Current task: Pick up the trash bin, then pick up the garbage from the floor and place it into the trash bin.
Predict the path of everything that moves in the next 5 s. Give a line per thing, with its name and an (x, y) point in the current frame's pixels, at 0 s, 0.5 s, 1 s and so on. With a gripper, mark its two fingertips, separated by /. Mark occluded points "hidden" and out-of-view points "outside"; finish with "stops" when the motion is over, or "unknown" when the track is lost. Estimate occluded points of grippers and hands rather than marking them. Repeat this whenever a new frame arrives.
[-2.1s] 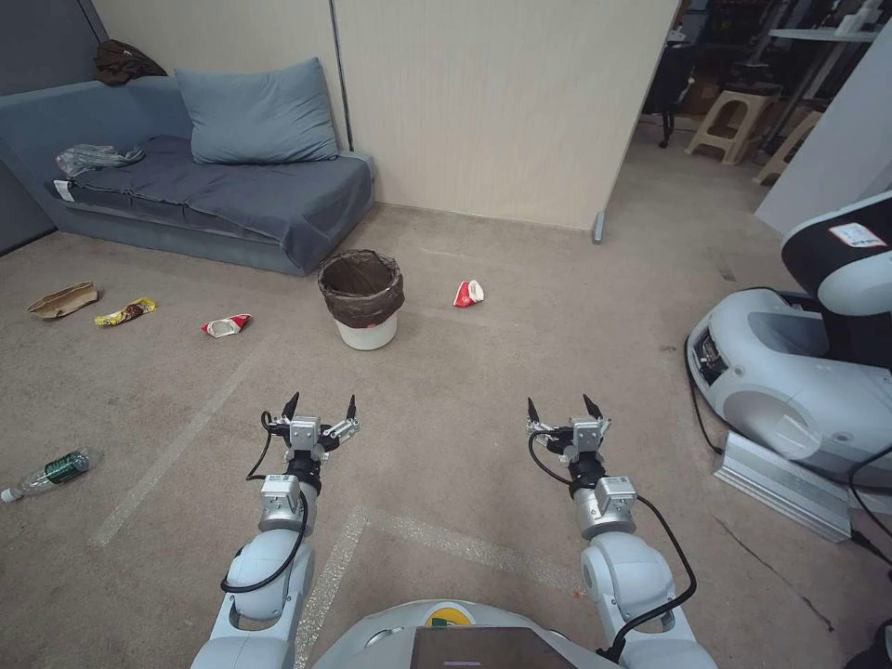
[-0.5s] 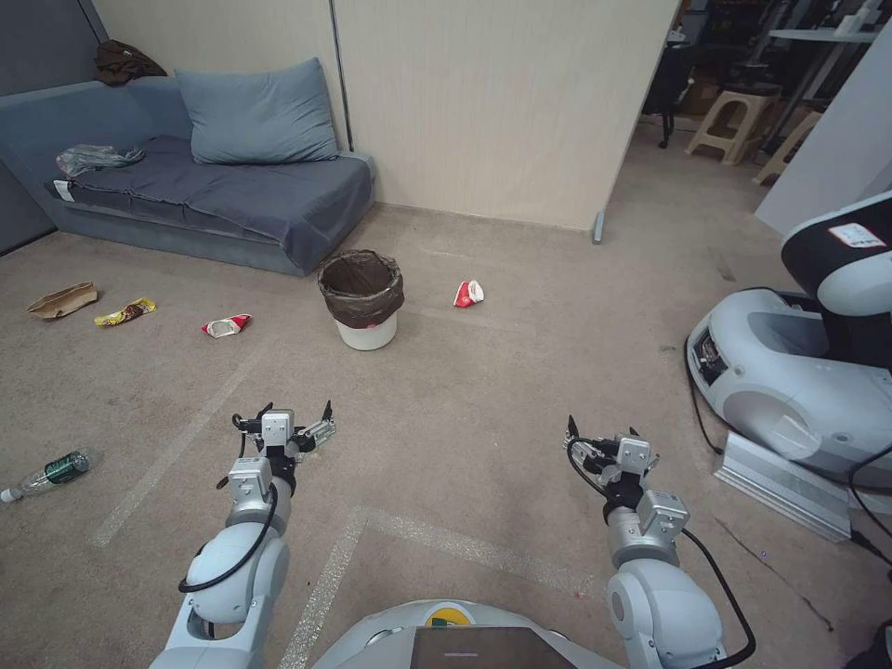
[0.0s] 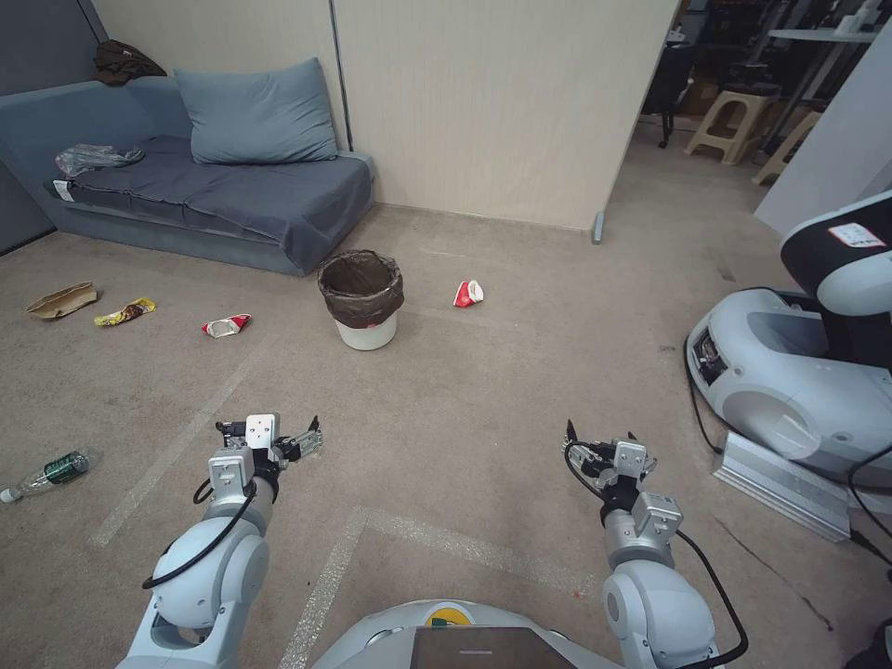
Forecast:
trash bin with dark liner: (362, 298) (362, 298) (353, 333) (343, 368) (332, 418) (323, 452) stops
crushed red and white paper cup: (468, 294) (468, 294) (471, 322) (474, 350) (479, 387) (482, 411) stops
flattened red paper cup: (226, 325) (226, 325) (203, 360) (181, 394) (151, 443) (130, 476) stops
robot's left gripper: (259, 421)/(318, 417) (259, 422)/(319, 417) (256, 419)/(317, 415) (255, 420)/(315, 416) (254, 420)/(314, 415) (253, 422)/(313, 417) (251, 417)/(311, 412) (249, 411)/(309, 406) (252, 408)/(311, 403) (250, 408)/(307, 403) (232, 421)/(291, 414)

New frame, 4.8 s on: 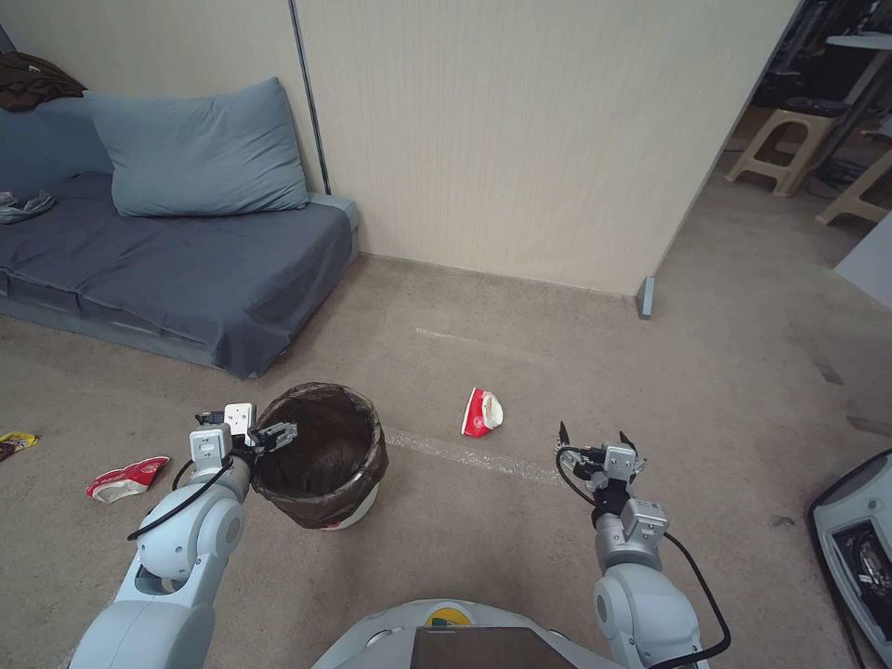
trash bin with dark liner: (321, 454) (321, 454) (321, 454) (316, 457) (321, 464) (324, 451) (326, 407) (327, 392) stops
robot's left gripper: (235, 419)/(293, 412) (225, 422)/(284, 414) (225, 436)/(283, 427) (241, 456)/(292, 446) (266, 447)/(289, 443) (270, 439)/(277, 438) (264, 413)/(266, 413) (259, 350)/(260, 350) (262, 365)/(262, 365) stops

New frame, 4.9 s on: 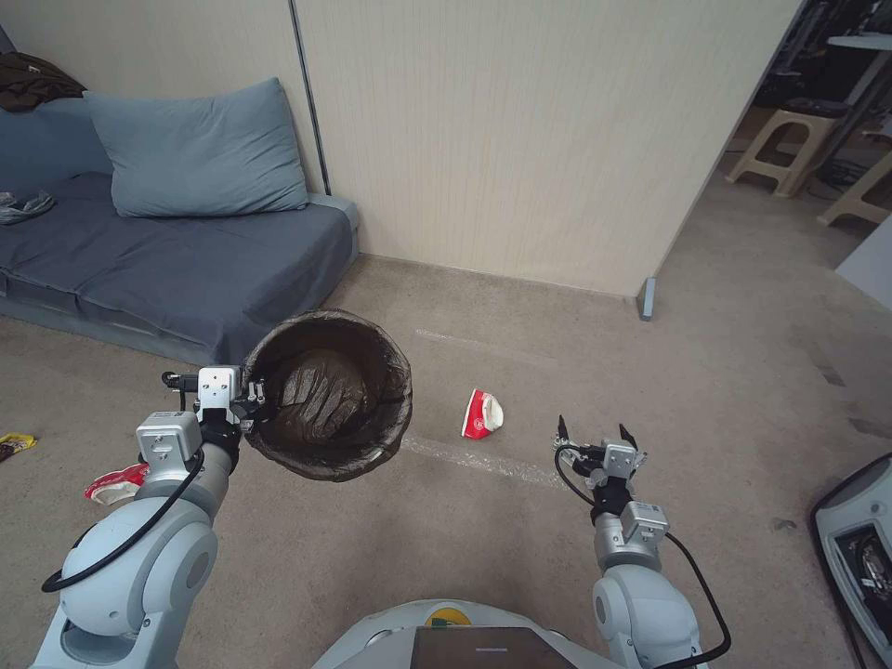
crushed red and white paper cup: (482, 415) (485, 433) (486, 443) stops
flattened red paper cup: (125, 482) (109, 507) (100, 521) stops
robot's right gripper: (620, 425)/(563, 416) (620, 425)/(563, 415) (619, 425)/(562, 415) (605, 422)/(551, 412) (546, 456)/(503, 448) (516, 444)/(476, 440) (512, 442)/(473, 440) (513, 442)/(474, 440) (507, 449)/(470, 447) (504, 454)/(479, 452) (494, 453)/(482, 453)

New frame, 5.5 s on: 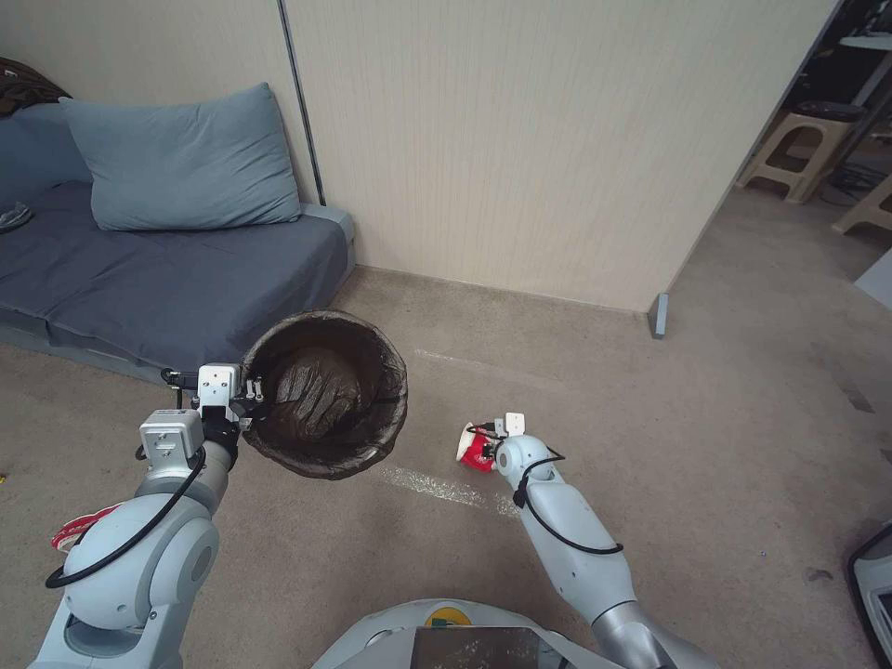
trash bin with dark liner: (323, 394) (323, 397) (326, 402) (325, 404) (323, 406) (323, 407) (325, 405) (328, 403) (330, 404) (333, 405) (336, 410)
crushed red and white paper cup: (478, 447) (482, 382) (491, 311) (439, 335) (379, 376) (355, 389) (347, 401) (339, 413) (339, 417) (341, 420) (344, 425)
robot's left gripper: (257, 360)/(257, 360) (257, 361)/(257, 361) (261, 370)/(262, 370) (261, 373)/(262, 373) (256, 376)/(256, 376) (255, 379)/(256, 379) (254, 378)/(254, 378) (266, 373)/(266, 373) (263, 372)/(263, 372) (268, 379)/(269, 379) (274, 384)/(274, 384)
robot's right gripper: (489, 449)/(488, 449) (492, 397)/(492, 397) (525, 296)/(524, 296) (455, 309)/(455, 310) (391, 360)/(390, 360) (362, 369)/(362, 369) (341, 373)/(331, 380) (345, 361)/(306, 384) (496, 249)/(445, 262) (686, 327)/(615, 326) (639, 376)/(579, 371)

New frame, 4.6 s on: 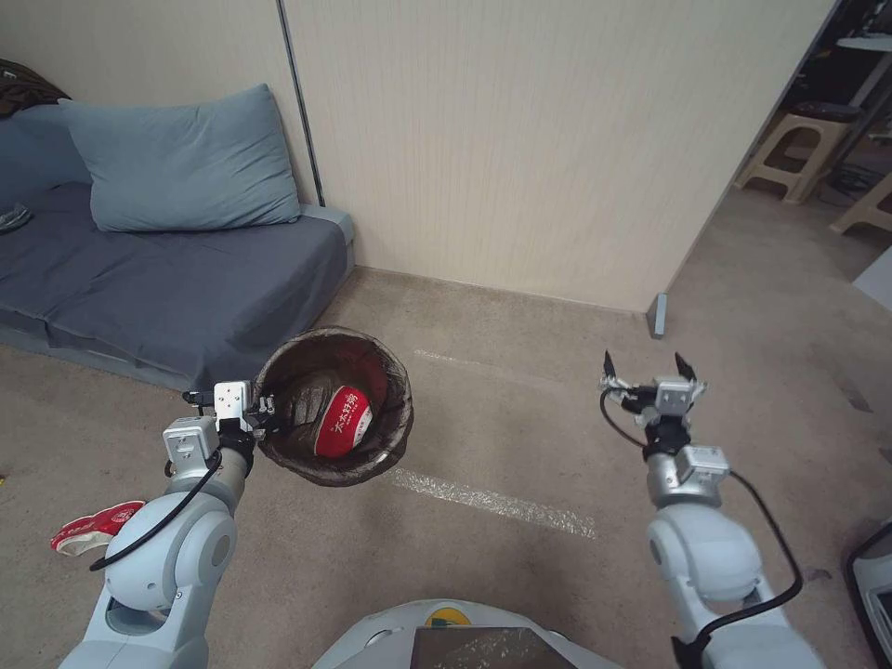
flattened red paper cup: (96, 527) (111, 516) (165, 471) hidden hidden hidden hidden (417, 369) (466, 371) (478, 374) (490, 387)
robot's right gripper: (679, 356)/(611, 353) (632, 375)/(573, 371) (624, 371)/(566, 366) (627, 369)/(569, 365) (626, 370)/(567, 366) (625, 373)/(567, 368) (661, 365)/(595, 357) (652, 367)/(588, 359) (650, 367)/(586, 360) (646, 361)/(584, 354) (645, 361)/(583, 356)

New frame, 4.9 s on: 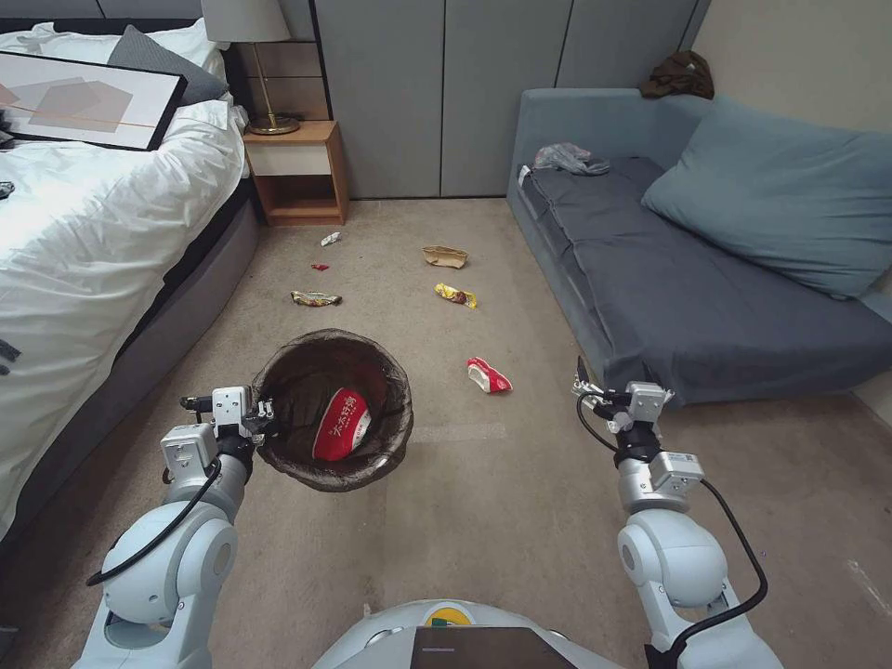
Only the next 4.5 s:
flattened red paper cup: (488, 376) (494, 417) (502, 461) (507, 491) stops
robot's right gripper: (646, 361)/(583, 356) (642, 362)/(580, 357) (642, 359)/(579, 356) (614, 364)/(557, 365) (542, 380)/(499, 387) (530, 421)/(490, 431) (525, 444)/(485, 455) (511, 464)/(472, 478) (511, 490)/(475, 504) (503, 501)/(486, 507)

